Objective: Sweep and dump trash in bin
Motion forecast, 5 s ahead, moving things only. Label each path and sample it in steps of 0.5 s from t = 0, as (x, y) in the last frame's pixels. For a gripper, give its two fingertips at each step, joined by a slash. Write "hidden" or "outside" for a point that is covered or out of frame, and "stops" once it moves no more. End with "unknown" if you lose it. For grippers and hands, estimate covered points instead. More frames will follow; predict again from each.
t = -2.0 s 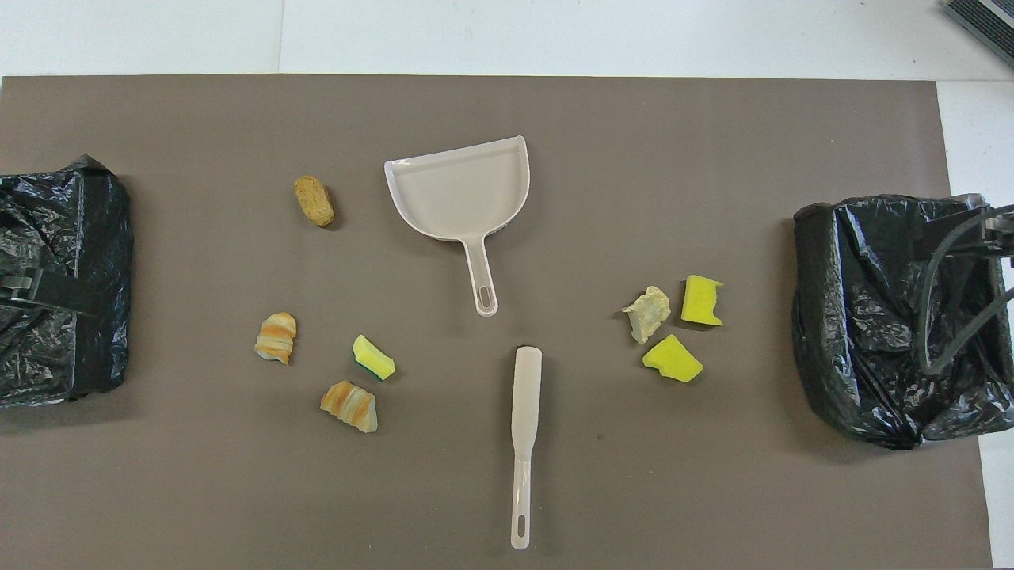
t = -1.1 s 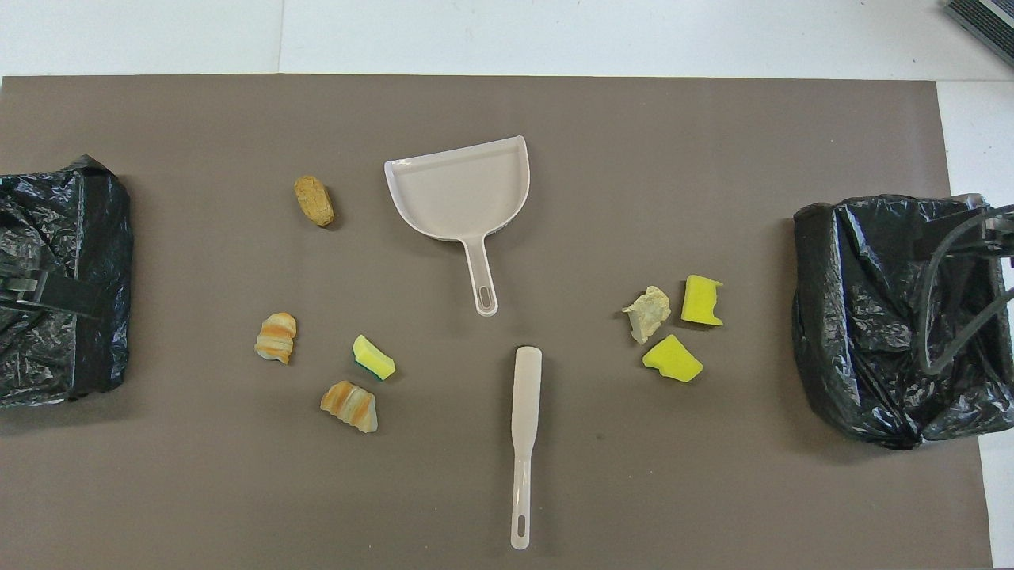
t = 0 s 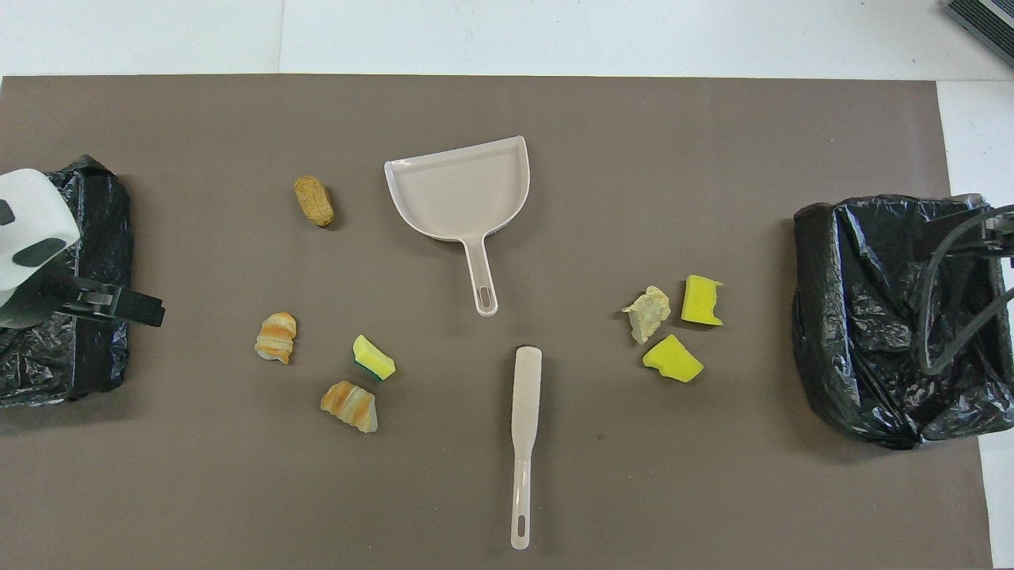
robot's left gripper: (152, 315)/(74, 303) (253, 328)/(182, 311) (345, 346)/(278, 333) (431, 364)/(368, 353) (509, 421)/(447, 409) (545, 479)/(484, 463) (551, 494)/(491, 478) (549, 490)/(493, 477) (538, 486)/(505, 478) (529, 483)/(512, 479) (515, 484)/(497, 481)

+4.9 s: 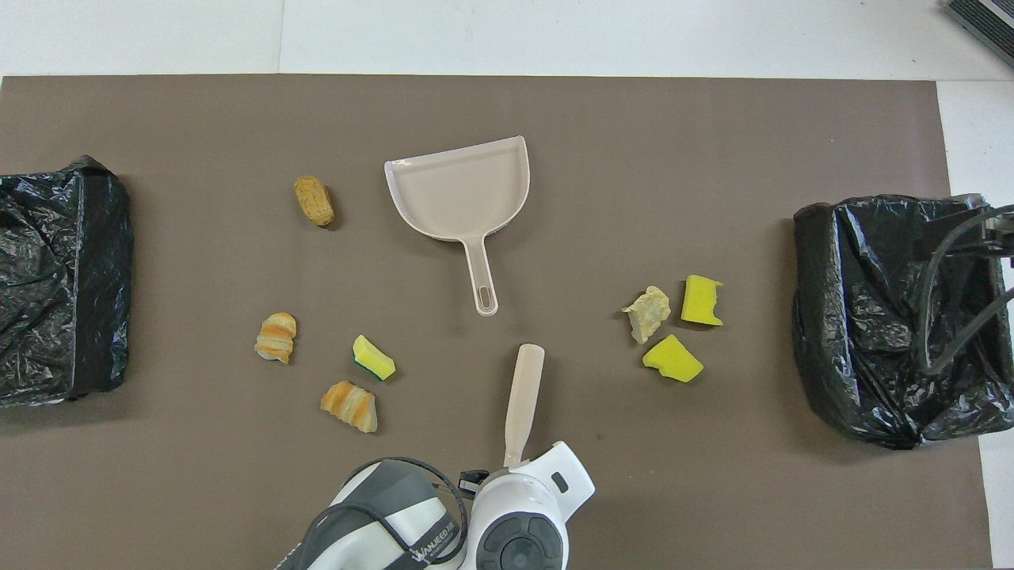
beige hand brush: (515, 442) (486, 450) (438, 431) (393, 424) (347, 413) (312, 377) (282, 316) (269, 257) (281, 210) (272, 194) (265, 196)
large striped croissant piece: (350, 407) (350, 407) (350, 407) (350, 407) hidden (327, 394) stops
yellow-green sponge piece: (374, 358) (374, 358) (374, 358) (369, 355) (342, 339) (318, 323) stops
robot's left gripper: (520, 480)/(503, 477) (497, 496)/(478, 496) (446, 459)/(427, 462) (403, 472)/(384, 471) (348, 450)/(329, 447) (317, 421)/(299, 418) (283, 361)/(263, 360) (275, 286)/(256, 286) (278, 243)/(261, 241) (251, 229)/(235, 220) (252, 225)/(238, 215)

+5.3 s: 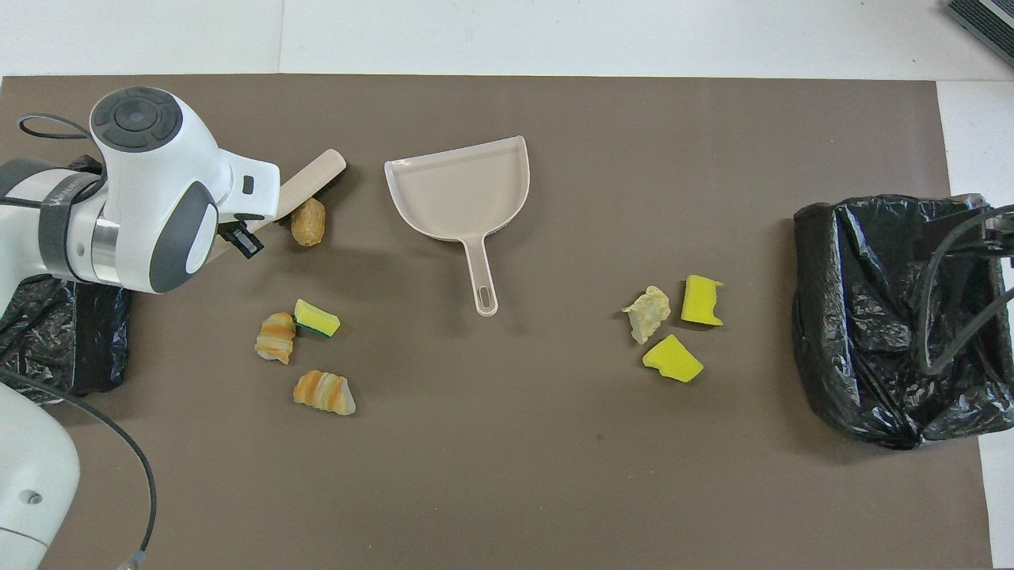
beige hand brush: (265, 206) (253, 246) (229, 262) (209, 257) (207, 251) (199, 243) (190, 236) (169, 236) (175, 285) (203, 329) (247, 295)
brown oval nugget: (309, 220) (316, 258) (317, 267) (317, 271) stops
robot's left gripper: (243, 239)/(231, 227) (222, 264)/(213, 251) (208, 299)/(198, 285) (173, 287)/(161, 274) (177, 285)/(165, 272) (177, 285)/(165, 272) (172, 276)/(159, 264) (147, 273)/(130, 264) (138, 334)/(121, 327) (188, 369)/(172, 362) (235, 325)/(220, 317)
robot's right gripper: (1012, 256)/(921, 250) (1012, 256)/(921, 250) (1012, 256)/(921, 250) (1012, 256)/(921, 250) (1012, 256)/(921, 250) (1012, 256)/(921, 250) (1012, 256)/(921, 250) (1012, 256)/(921, 250) (1012, 256)/(922, 250) (965, 256)/(877, 259) (711, 237)/(642, 249)

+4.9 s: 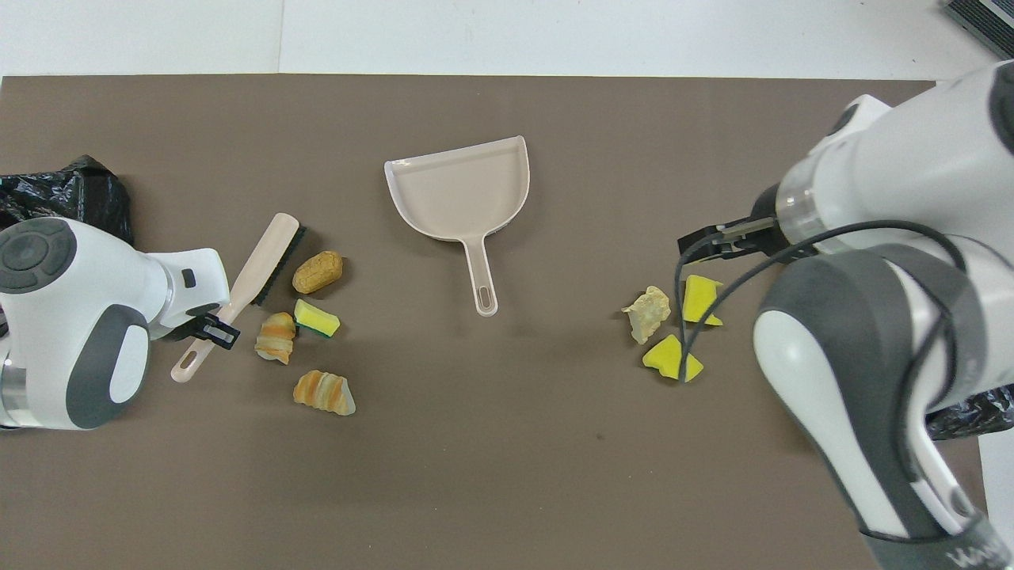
beige hand brush: (239, 295) (275, 299) (284, 335) (254, 312) (184, 324) (186, 372) (200, 384) (210, 398) (231, 418) (276, 418) (334, 408)
beige dustpan: (461, 203) (461, 203) (461, 203) (461, 203) (461, 203) (466, 196) (498, 218) (515, 297) (494, 353) (483, 358) (480, 355)
brown oval nugget: (317, 271) (341, 287) (352, 334) (355, 336) (355, 336) (355, 336) (355, 336) (355, 336) (355, 336) (363, 336) (395, 333)
small striped croissant piece: (276, 337) (276, 337) (273, 349) (274, 345) (274, 345) (274, 345) (274, 345) (274, 345) (280, 344) (311, 339) (361, 328)
large striped croissant piece: (325, 393) (325, 393) (325, 395) (325, 399) (325, 399) (325, 399) (325, 399) (325, 399) (325, 399) (335, 401) (371, 399)
yellow-green sponge piece: (317, 318) (318, 323) (321, 360) (322, 364) (322, 364) (322, 364) (322, 364) (322, 364) (322, 364) (341, 369) (390, 370)
robot's left gripper: (226, 331)/(210, 324) (254, 330)/(242, 318) (248, 361)/(241, 346) (212, 340)/(202, 324) (155, 358)/(140, 347) (175, 416)/(156, 412) (194, 419)/(174, 418) (215, 433)/(196, 434) (227, 462)/(209, 464) (292, 450)/(275, 453) (340, 453)/(323, 455)
robot's right gripper: (758, 239)/(685, 253) (578, 274)/(515, 281) (515, 282)/(458, 294) (514, 261)/(462, 280) (503, 266)/(471, 279) (514, 255)/(496, 264) (604, 247)/(592, 264) (601, 305)/(600, 327) (577, 341)/(578, 362) (562, 347)/(562, 368) (561, 348)/(560, 369)

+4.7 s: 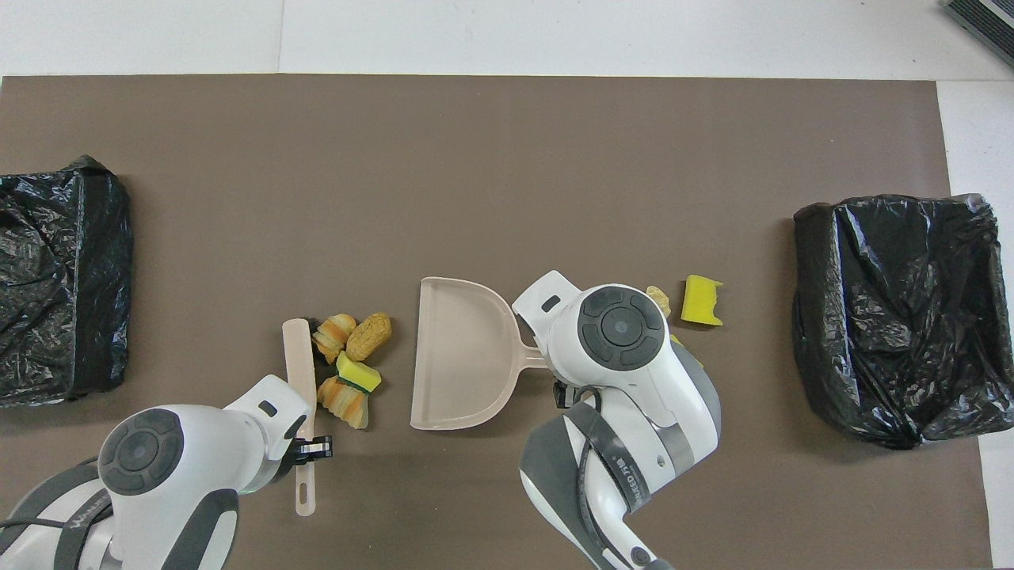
beige hand brush: (301, 413) (365, 403) (422, 392) (430, 381) (389, 374) (379, 392) (437, 453) (456, 475) stops
beige dustpan: (480, 355) (480, 355) (480, 355) (487, 347) (512, 324) (616, 299) (829, 283) (999, 327) (1008, 333) (1012, 338) (1011, 328)
brown oval nugget: (369, 336) (419, 330) (470, 329) (504, 328) (533, 310) (638, 286) (847, 275) (1012, 314) (991, 326) (965, 335) (938, 339)
small striped croissant piece: (333, 336) (388, 321) (442, 316) (474, 316) (499, 295) (598, 270) (800, 255) (966, 294) (939, 306) (909, 315) (886, 315)
large striped croissant piece: (344, 402) (397, 396) (433, 393) hidden (464, 375) (559, 353) (755, 336) (917, 374) (893, 360) (875, 350) (875, 350)
yellow-green sponge piece: (358, 374) (420, 367) (473, 367) (497, 367) (520, 346) (622, 324) (823, 314) (986, 354) (958, 368) (937, 379) (940, 380)
robot's left gripper: (315, 449)/(298, 451) (374, 453)/(358, 455) (455, 424)/(439, 427) (461, 418)/(444, 422) (410, 409)/(393, 415) (395, 428)/(376, 433) (457, 492)/(439, 495) (472, 516)/(455, 518) (474, 508)/(439, 512) (426, 386)/(370, 411) (344, 299)/(285, 320)
robot's right gripper: (561, 348)/(560, 369) (561, 349)/(560, 370) (562, 349)/(561, 370) (562, 349)/(561, 370) (595, 329)/(592, 350) (711, 306)/(708, 329) (949, 309)/(945, 333) outside outside outside outside

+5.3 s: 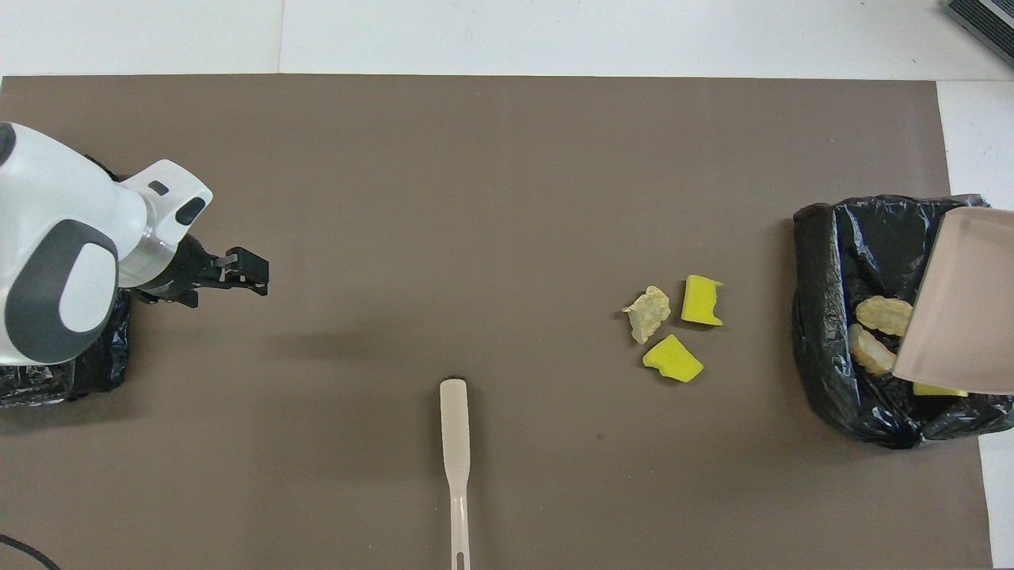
beige dustpan: (1006, 307) (851, 246) (639, 237) (502, 239) (462, 245) stops
robot's left gripper: (264, 286)/(200, 298) (188, 287)/(120, 289) (167, 273)/(95, 276) (142, 288)/(62, 286) (137, 289)/(57, 286) (125, 291)/(43, 284) (168, 266)/(89, 256) (300, 242)/(233, 228) (415, 255)/(352, 246) (478, 292)/(419, 286) (496, 315)/(438, 313)
robot's right gripper: outside (955, 318)/(929, 333) (683, 312)/(658, 317) (498, 307)/(476, 308) (478, 311)/(457, 312) (480, 308)/(454, 309) (533, 337)/(470, 341) (550, 406)/(486, 420) (507, 534)/(444, 543) (495, 549)/(442, 554) (473, 543)/(456, 545)

